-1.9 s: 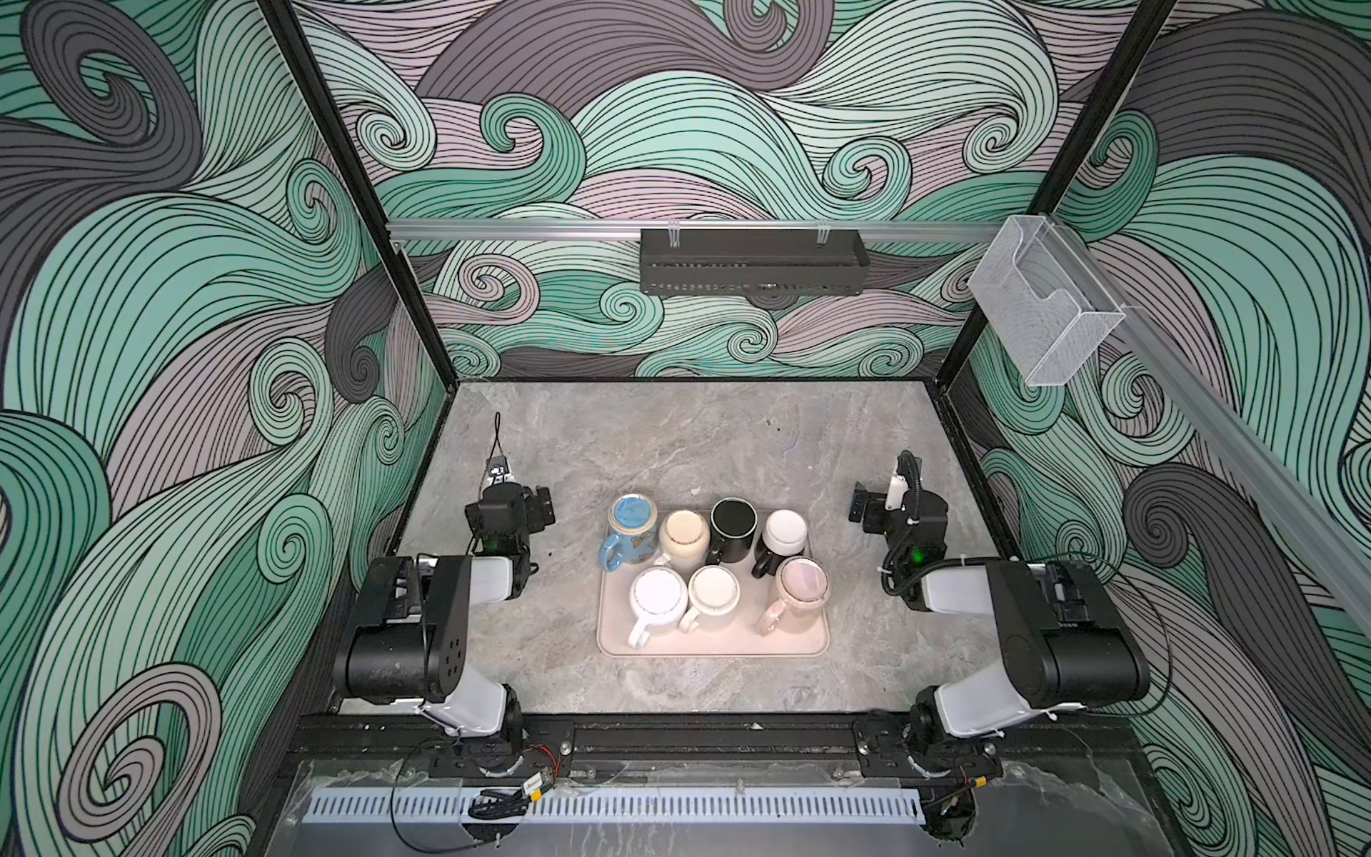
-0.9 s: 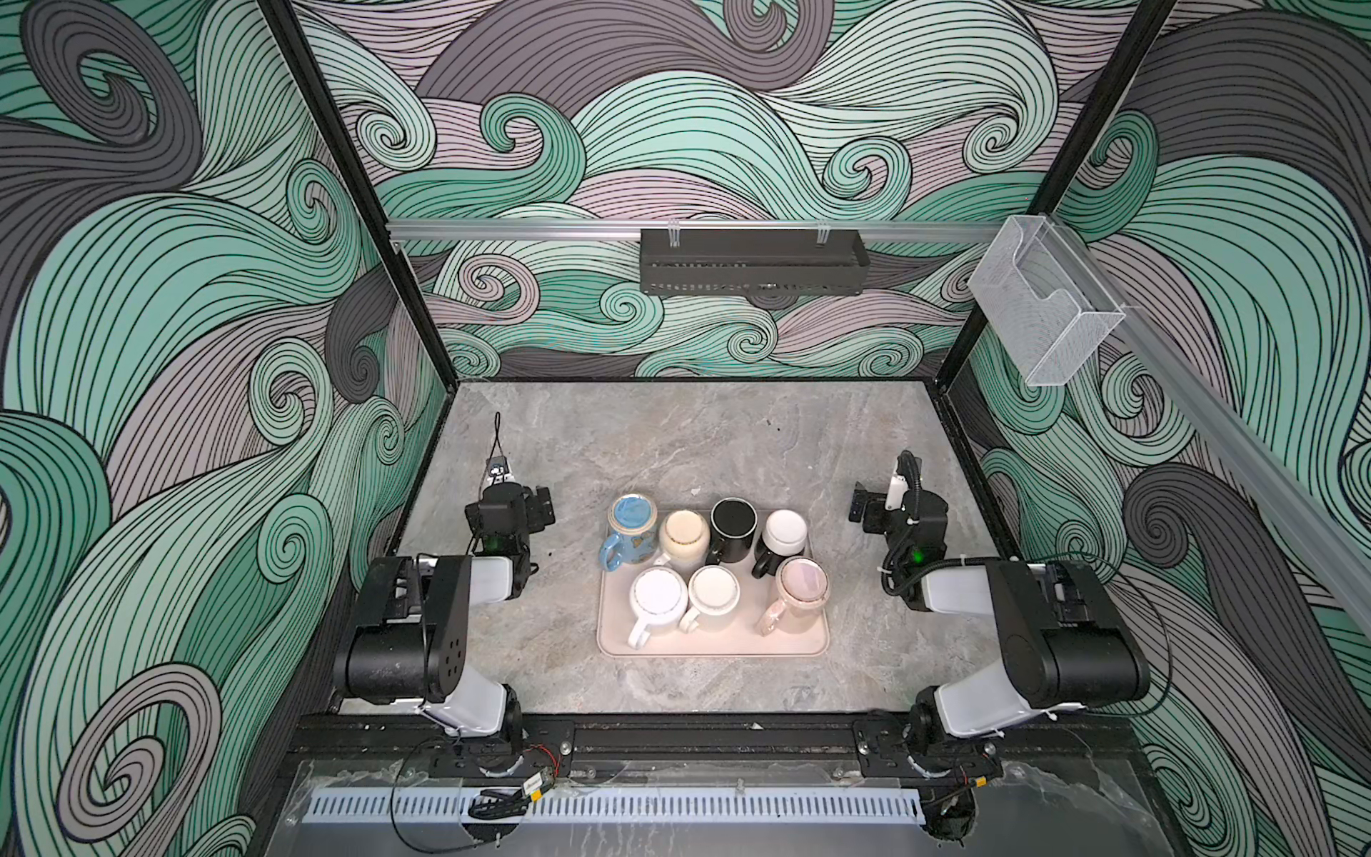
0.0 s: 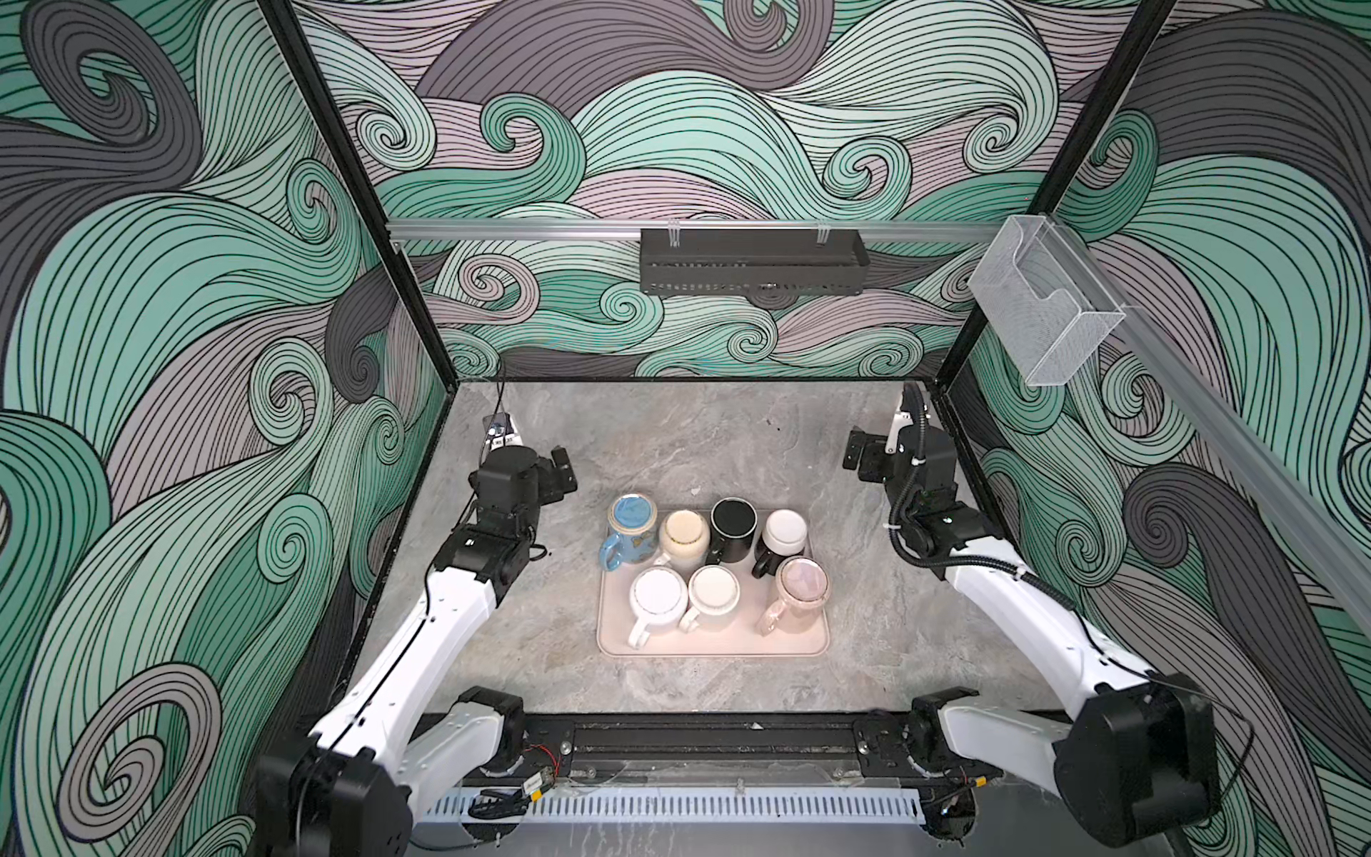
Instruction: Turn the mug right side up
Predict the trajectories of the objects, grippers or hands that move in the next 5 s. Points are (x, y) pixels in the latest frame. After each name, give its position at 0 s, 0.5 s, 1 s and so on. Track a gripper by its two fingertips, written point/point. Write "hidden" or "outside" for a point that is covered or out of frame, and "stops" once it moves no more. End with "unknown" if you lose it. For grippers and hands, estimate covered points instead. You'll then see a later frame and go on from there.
robot's left gripper: (503, 466)/(561, 451) (554, 523)/(601, 517) (574, 550)/(604, 547) (587, 551)/(622, 551) (609, 572)/(638, 577) (614, 609)/(655, 624) (622, 624)/(654, 636) (631, 626)/(655, 635) (629, 625)/(648, 632) stops
robot's right gripper: (854, 431)/(913, 438) (798, 472)/(855, 468) (734, 510)/(784, 496) (718, 503)/(767, 490) (717, 503)/(765, 489) (712, 504)/(760, 492) (719, 514)/(766, 503) stops

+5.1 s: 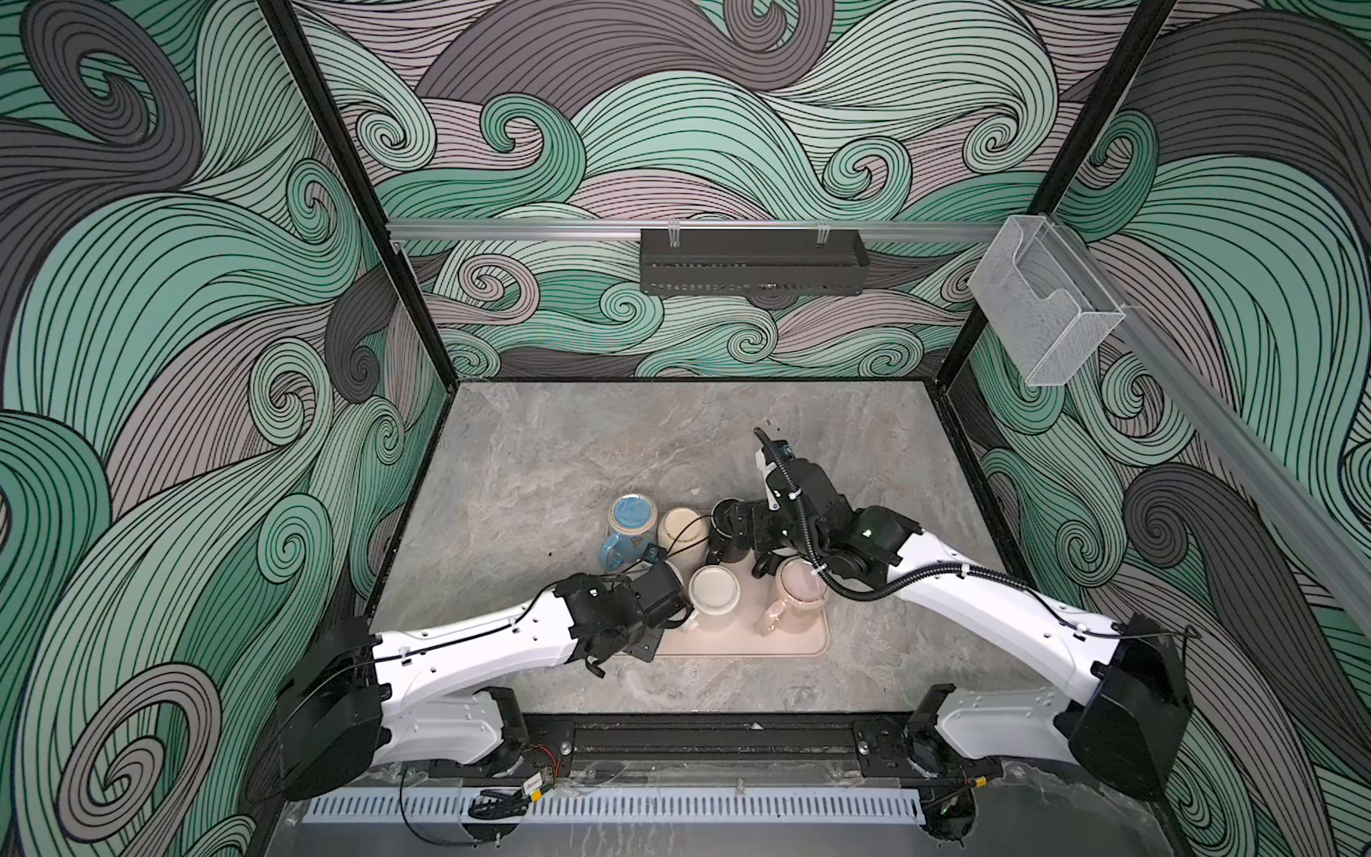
white mug: (658, 602) (660, 587) (658, 548) (688, 456) (703, 401) (724, 401) (726, 403) (729, 403) (733, 403) (739, 403) (760, 382)
robot's left gripper: (634, 621)/(642, 625) (632, 613)/(640, 617) (635, 578)/(643, 583) (673, 492)/(681, 494) (699, 435)/(703, 433) (718, 435)/(719, 433) (721, 438)/(722, 436) (727, 440)/(728, 437) (732, 437)/(733, 434) (688, 450)/(720, 440) (630, 490)/(669, 487)
robot's right gripper: (726, 517)/(774, 510) (720, 514)/(766, 507) (715, 505)/(759, 499) (736, 483)/(774, 485) (763, 449)/(780, 460) (747, 436)/(750, 444) (743, 429)/(743, 436) (736, 434)/(736, 439) (733, 433)/(733, 436) (733, 440)/(735, 443) (758, 417)/(764, 418)

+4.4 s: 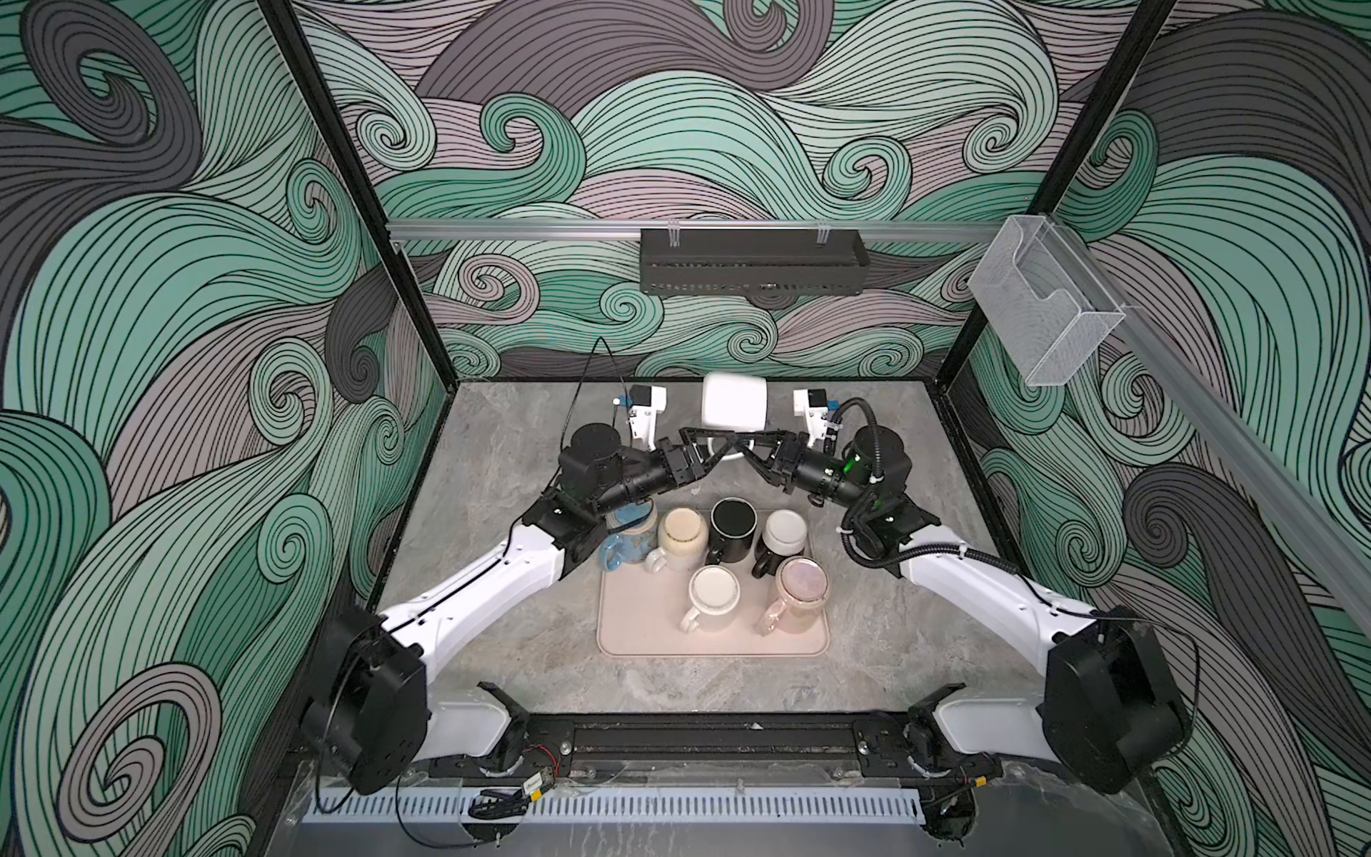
white mug: (735, 407) (756, 386) (810, 394) (845, 437) (856, 452) (859, 456) (859, 456) (859, 456) (859, 456) (859, 456) hidden
robot's left gripper: (710, 449)/(734, 436) (632, 481)/(672, 475) (624, 494)/(665, 492) (622, 493)/(663, 491) (622, 499)/(663, 497) (622, 503)/(662, 500) (623, 502)/(662, 500) (623, 506)/(662, 503) (626, 509)/(665, 506) (612, 509)/(655, 507) (590, 523)/(634, 519)
robot's right gripper: (732, 438)/(733, 441) (749, 426)/(754, 428) (815, 419)/(823, 418) (856, 451)/(864, 451) (866, 472)/(874, 471) (866, 472)/(874, 472) (865, 474)/(873, 474) (865, 474)/(873, 474) (862, 479)/(881, 478) (870, 435)/(896, 428) (753, 462)/(779, 452)

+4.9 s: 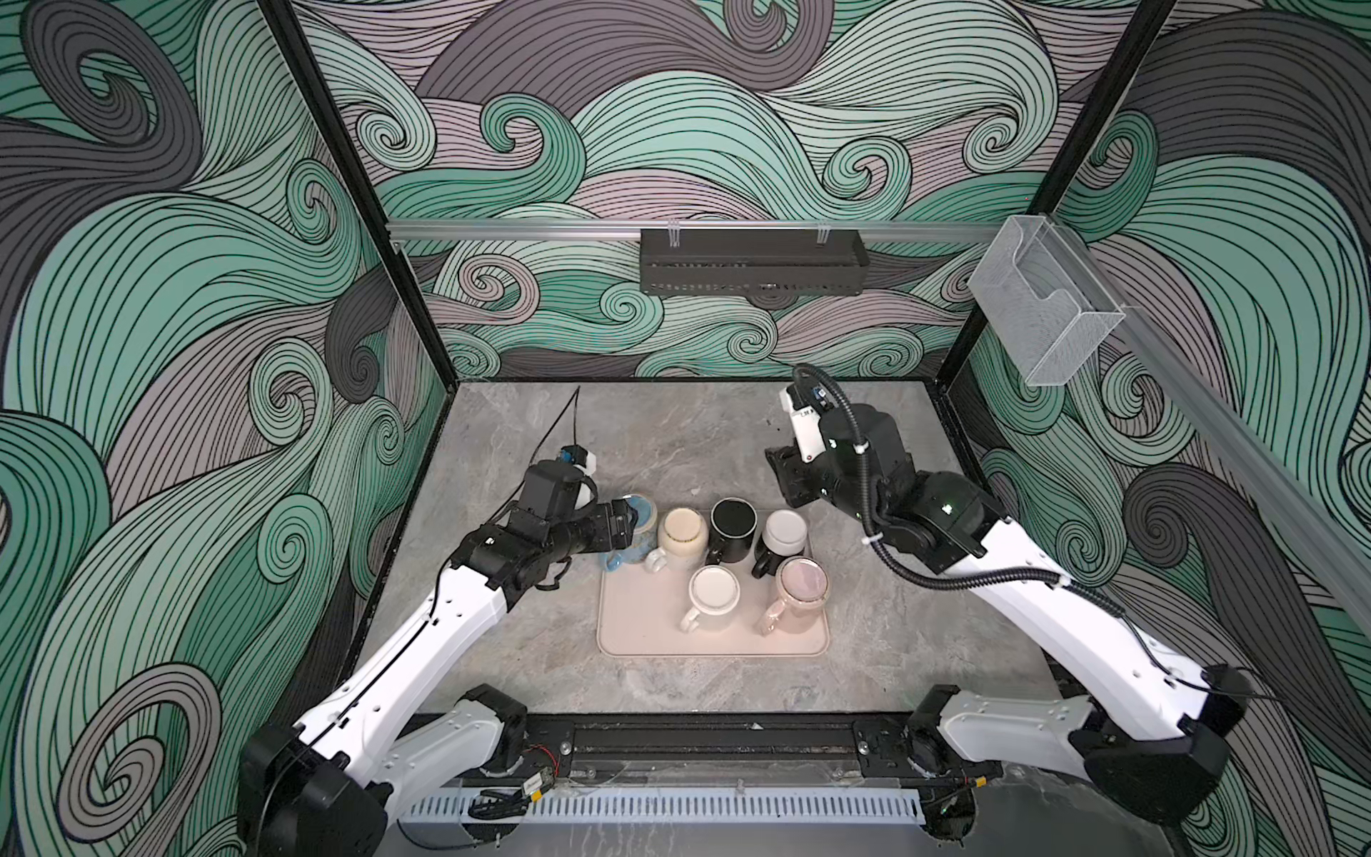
blue butterfly mug: (630, 529) (630, 529) (630, 529) (630, 529) (630, 529) (630, 529) (631, 528) (631, 523) (630, 515) (628, 509) (625, 493)
robot's left gripper: (592, 519)/(636, 515) (594, 562)/(634, 559) (591, 565)/(627, 563) (589, 538)/(632, 543) (596, 541)/(634, 544) (603, 546)/(631, 547) (607, 552)/(635, 554) (614, 541)/(636, 544) (614, 544)/(630, 547) (617, 539)/(624, 541) (609, 524)/(618, 526)
robot's right gripper: (769, 452)/(795, 442) (678, 554)/(698, 541) (666, 572)/(687, 558) stops

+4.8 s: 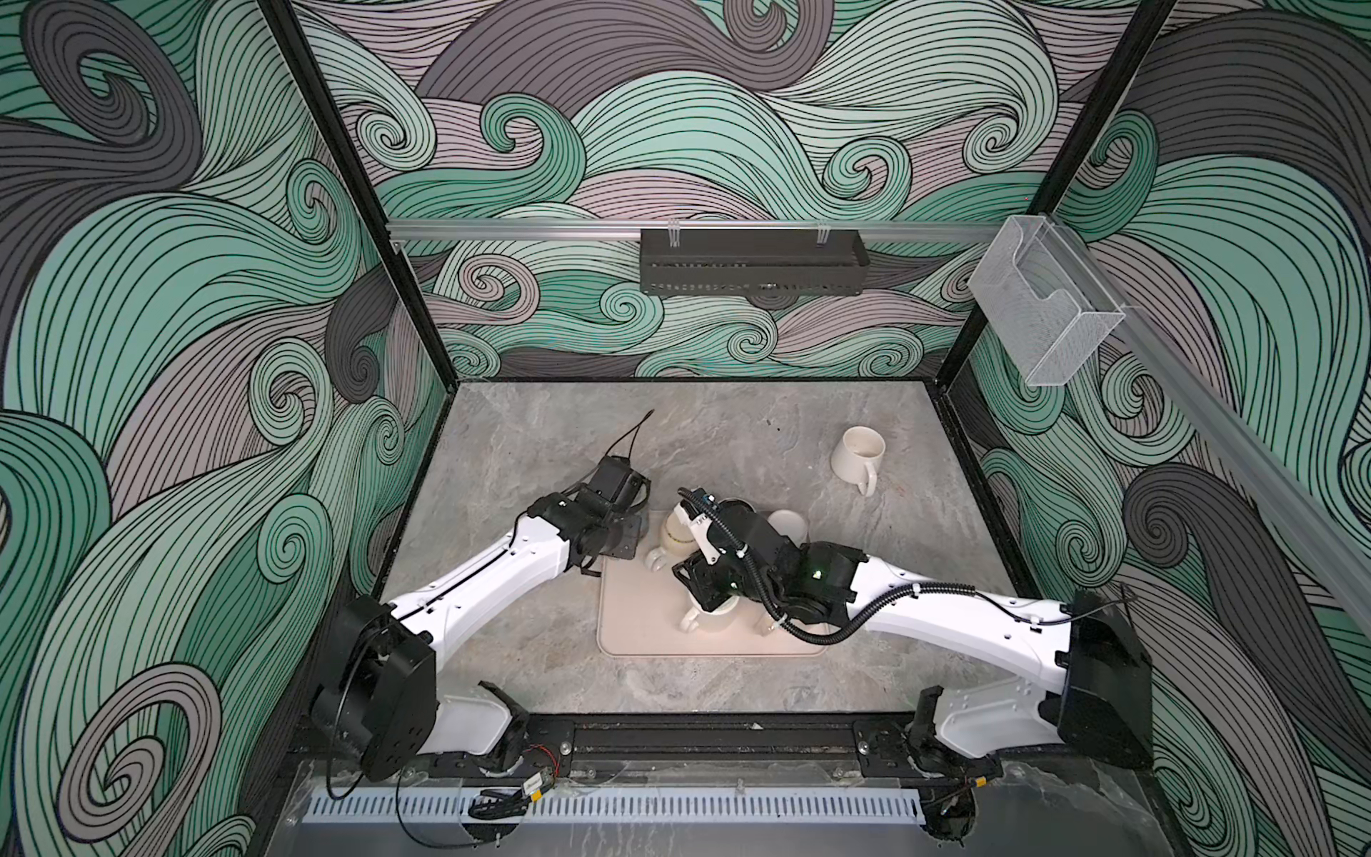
blue butterfly mug: (625, 503) (624, 482) (628, 455) (652, 415) (674, 404) (684, 398) (697, 404) (704, 409) stops
robot's left gripper: (611, 531)/(621, 533) (606, 512)/(616, 514) (612, 488)/(623, 490) (640, 447)/(647, 447) (671, 432)/(672, 430) (680, 429)/(679, 427) (691, 438)/(691, 436) (697, 445)/(697, 443) (698, 446)/(699, 444) (698, 448)/(699, 447) (672, 473)/(695, 468)
robot's right gripper: (675, 571)/(691, 561) (682, 557)/(699, 545) (712, 511)/(730, 504) (717, 498)/(730, 494) (727, 469)/(729, 467) (720, 457)/(722, 458) (712, 445)/(714, 446) stops

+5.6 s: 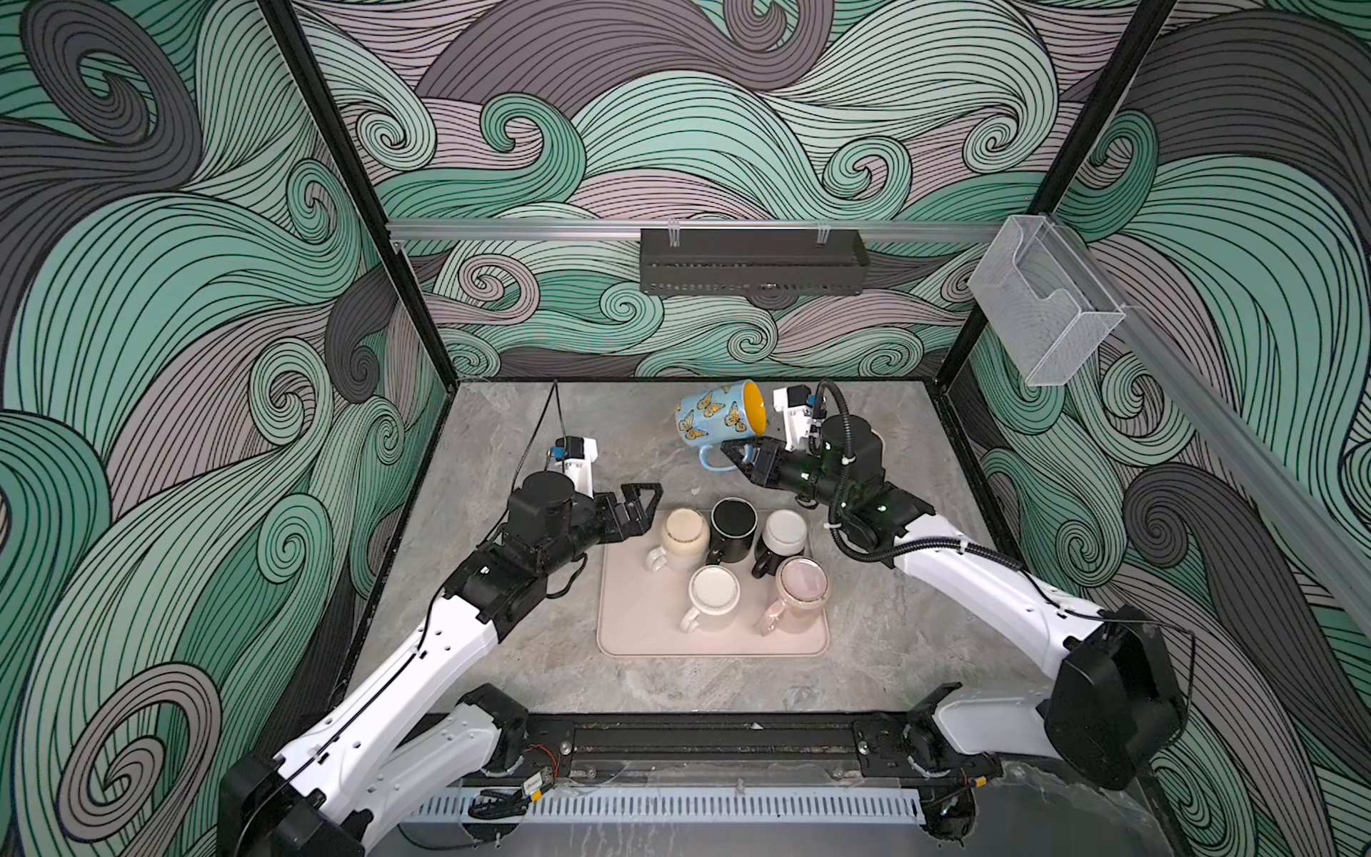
blue butterfly mug: (720, 418) (752, 407) (771, 417) (790, 429) (813, 437) stops
robot's left gripper: (616, 496)/(660, 489) (607, 502)/(655, 498) (608, 504)/(655, 501) (609, 507)/(657, 504) (614, 511)/(661, 508) (615, 511)/(663, 508) (616, 512)/(663, 508) (617, 512)/(664, 509) stops
robot's right gripper: (723, 445)/(728, 447) (751, 436)/(760, 435) (769, 437)/(779, 435) (791, 452)/(801, 450) (812, 452)/(822, 452) (818, 464)/(827, 464) (815, 467)/(825, 467) (816, 468)/(825, 468) (814, 469)/(826, 469) (810, 466)/(832, 467) (820, 450)/(844, 451)

